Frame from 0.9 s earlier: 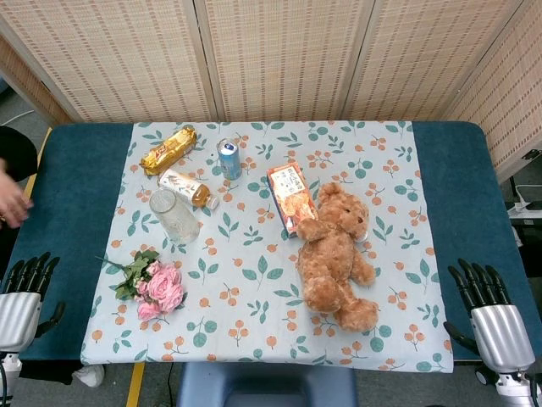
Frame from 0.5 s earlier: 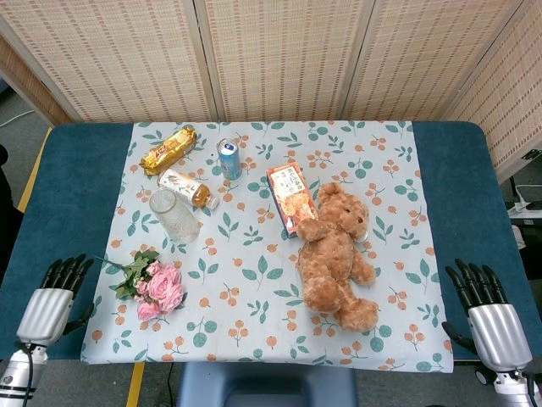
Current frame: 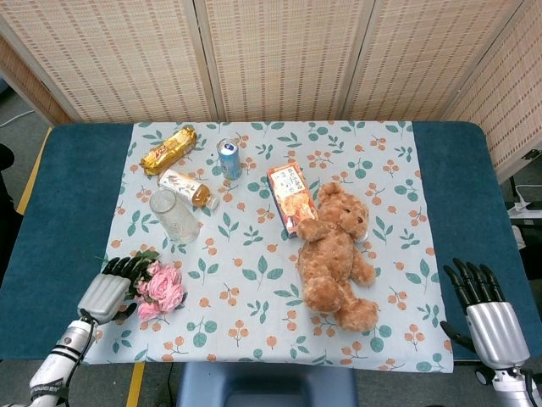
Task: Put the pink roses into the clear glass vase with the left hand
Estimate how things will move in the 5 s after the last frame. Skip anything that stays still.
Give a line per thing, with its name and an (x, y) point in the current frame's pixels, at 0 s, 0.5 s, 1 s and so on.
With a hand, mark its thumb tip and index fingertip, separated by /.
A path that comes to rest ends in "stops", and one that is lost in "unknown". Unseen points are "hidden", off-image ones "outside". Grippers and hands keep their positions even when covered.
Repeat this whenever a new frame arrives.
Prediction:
pink rose bouquet: (151, 285) (152, 287) (153, 295) (147, 276) (110, 203) (104, 159) (130, 159) (145, 161) (161, 179) (152, 205) (139, 209)
left robot hand: (135, 304)/(150, 260) (145, 306)/(159, 265) (151, 302)/(155, 278) (137, 287)/(139, 259) (118, 219)/(117, 193) (118, 179)/(117, 154) (139, 179)/(139, 153) (150, 181)/(152, 155) (162, 198)/(165, 169) (148, 227)/(150, 189) (125, 241)/(117, 194)

